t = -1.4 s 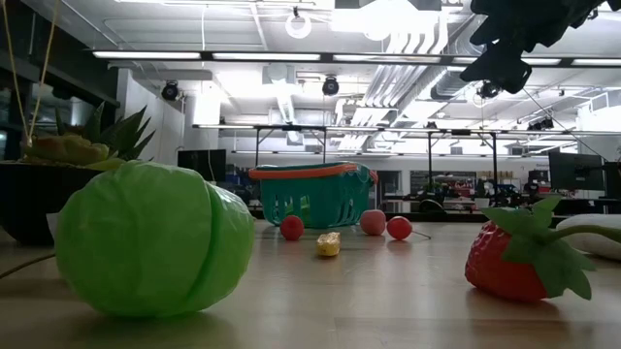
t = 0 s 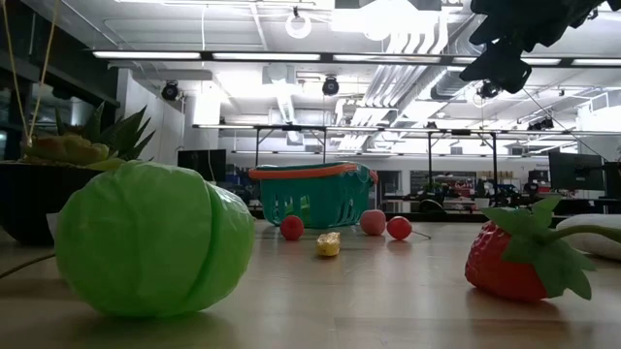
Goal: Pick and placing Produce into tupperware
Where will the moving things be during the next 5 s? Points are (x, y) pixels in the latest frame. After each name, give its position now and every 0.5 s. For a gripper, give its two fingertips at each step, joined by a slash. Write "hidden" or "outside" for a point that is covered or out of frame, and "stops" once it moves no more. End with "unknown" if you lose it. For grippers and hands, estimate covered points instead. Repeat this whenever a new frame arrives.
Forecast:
robot's right gripper: (472, 44)/(462, 77) (472, 44)/(462, 77) (472, 45)/(462, 77) (471, 45)/(462, 77) (471, 45)/(462, 77) (470, 46)/(461, 78) (469, 46)/(461, 78) (469, 46)/(461, 78) (469, 46)/(461, 78) (467, 42)/(459, 75) (462, 13)/(451, 52)

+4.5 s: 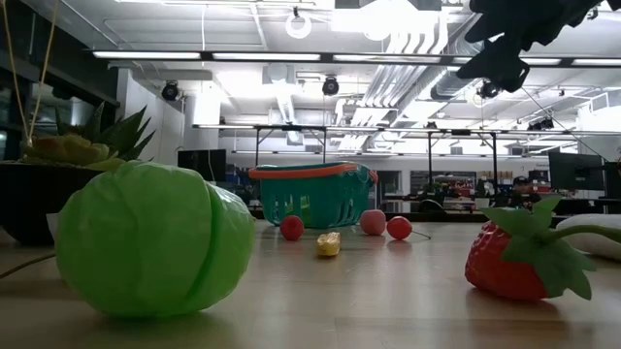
robot's left gripper: outside outside outside (290, 18)/(296, 6) (290, 50)/(295, 41) (292, 76)/(296, 69) (295, 72)/(299, 65) (301, 68)/(305, 62) (297, 108)/(301, 104) (306, 131)/(310, 127) (306, 144)/(310, 140)
robot's right gripper: (467, 42)/(459, 75) (462, 13)/(451, 52) outside/(439, 39) (431, 9)/(431, 46) (424, 19)/(429, 52) (418, 28)/(426, 59) (417, 30)/(425, 61) (415, 34)/(424, 63) stops

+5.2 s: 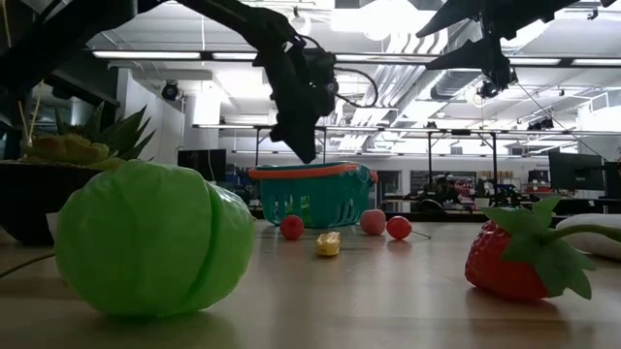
robot's left gripper: (307, 146)/(311, 143) (304, 147)/(308, 143) (302, 148)/(311, 141) (310, 135)/(314, 130) (328, 74)/(328, 73) (317, 57)/(317, 57) outside outside outside outside outside
robot's right gripper: (416, 37)/(425, 66) (416, 37)/(425, 66) (416, 37)/(425, 66) (416, 37)/(425, 66) (414, 21)/(420, 54) outside outside outside outside outside (448, 6)/(448, 6)

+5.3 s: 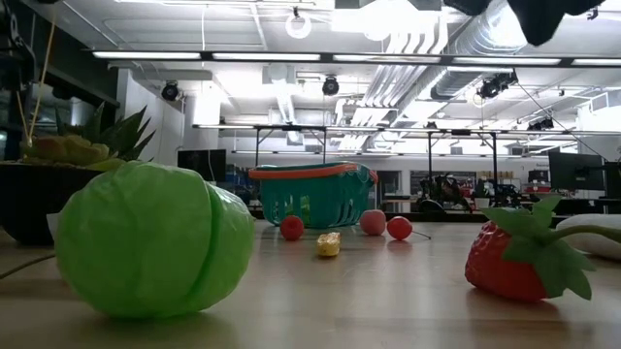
robot's right gripper: (541, 47)/(541, 47) (537, 14)/(537, 14) outside outside outside (590, 36)/outside (565, 150)/(607, 160) (497, 46)/(533, 59) outside outside outside

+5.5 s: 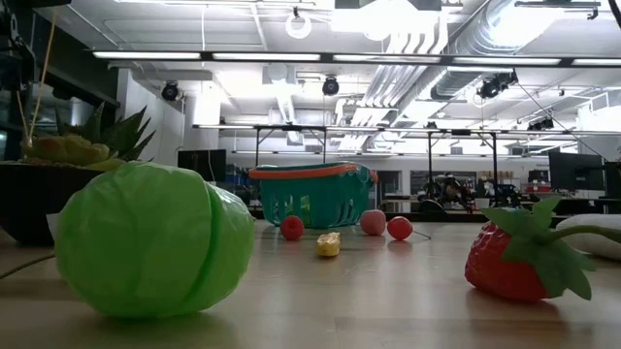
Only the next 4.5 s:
robot's right gripper: outside outside (463, 3)/(444, 18) (595, 45)/(559, 62) outside/(591, 94) outside/(572, 91) (607, 182)/(558, 177) (563, 211)/(521, 206) (581, 242)/(537, 235) (581, 236)/(536, 229)

